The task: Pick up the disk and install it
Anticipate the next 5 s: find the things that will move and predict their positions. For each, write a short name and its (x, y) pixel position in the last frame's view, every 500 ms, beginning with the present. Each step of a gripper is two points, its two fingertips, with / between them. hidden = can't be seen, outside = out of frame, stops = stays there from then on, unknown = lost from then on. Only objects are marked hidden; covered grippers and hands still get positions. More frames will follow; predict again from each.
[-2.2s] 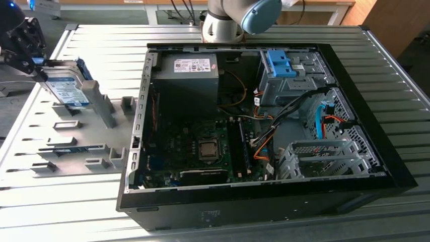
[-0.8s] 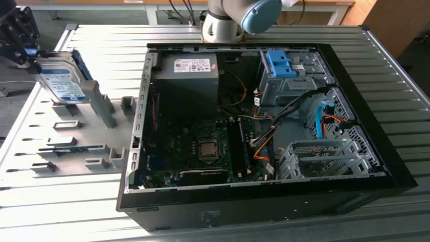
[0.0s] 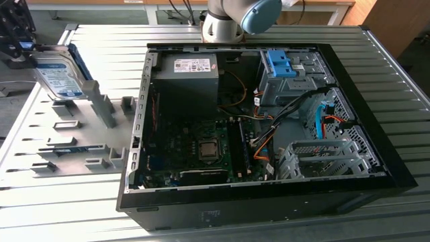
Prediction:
hard disk in blue caddy: (61, 73) (59, 70) (57, 67) (55, 63) (53, 60) (50, 56) (48, 52) (46, 48) (43, 45) (41, 41) (38, 37)
gripper: (40, 60)/(35, 69) (38, 57)/(32, 66) (35, 53)/(30, 62) (32, 49)/(27, 59) (29, 45)/(24, 54) (27, 41)/(21, 50) (24, 37)/(18, 47) (21, 33)/(14, 42) (17, 28)/(11, 37) (14, 23)/(7, 33) (10, 18)/(3, 27)

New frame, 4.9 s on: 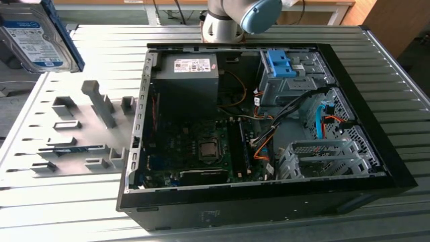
hard disk in blue caddy: (39, 38) (37, 33) (34, 30) (32, 26) (30, 22) (27, 17) (25, 13) (25, 12) (26, 12) (26, 12) (29, 11)
gripper: (11, 19)/(4, 28) (7, 14)/outside (3, 8)/outside (1, 6)/outside outside outside outside outside outside outside outside

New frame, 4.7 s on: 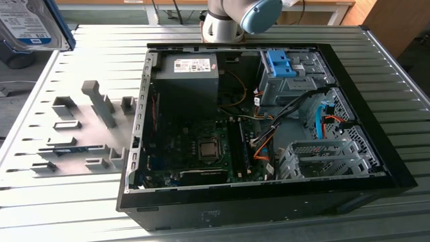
hard disk in blue caddy: (26, 11) (31, 11) (36, 11) (41, 11) (45, 11) (50, 11) (54, 11) (59, 11) (63, 11) (67, 11) (72, 11)

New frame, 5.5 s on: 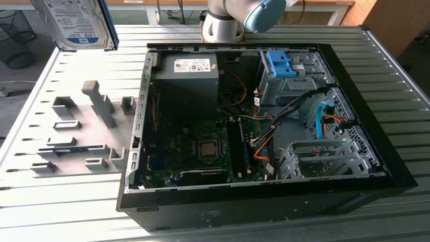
hard disk in blue caddy: (77, 11) (81, 11) (86, 11) (91, 11) (96, 11) (100, 11) (105, 11) (110, 11) (114, 10) (119, 10) (124, 10)

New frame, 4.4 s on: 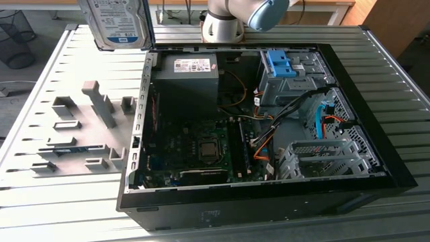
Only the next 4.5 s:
hard disk in blue caddy: (118, 10) (123, 10) (127, 10) (132, 10) (137, 10) (141, 10) (145, 10) (149, 10) (152, 10) (155, 9)

